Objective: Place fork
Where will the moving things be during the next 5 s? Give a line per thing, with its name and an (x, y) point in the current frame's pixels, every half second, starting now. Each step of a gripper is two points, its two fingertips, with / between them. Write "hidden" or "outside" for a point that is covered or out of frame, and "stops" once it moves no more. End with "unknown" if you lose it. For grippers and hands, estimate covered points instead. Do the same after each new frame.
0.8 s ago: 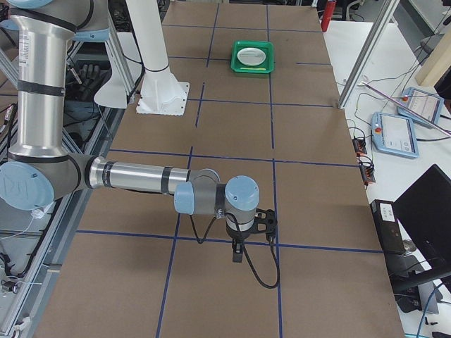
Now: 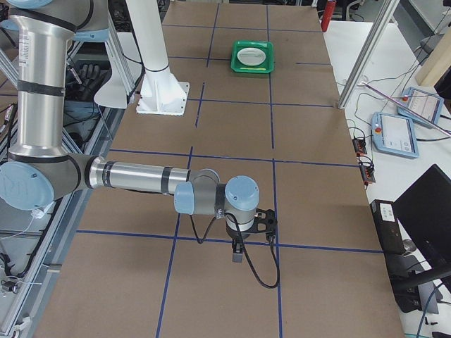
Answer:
pale plastic fork: (252, 56) (252, 56) (252, 56) (252, 56) (252, 56) (252, 56) (252, 56) (252, 56) (251, 55) (249, 55) (252, 46)
right gripper: outside outside (256, 27)/(256, 25) (255, 40)/(255, 37) (253, 53)/(253, 51) (251, 57)/(251, 54) (251, 57)/(251, 55) (250, 58)/(250, 56) (249, 57)/(249, 56) (248, 56)/(248, 55) (251, 48)/(251, 46)

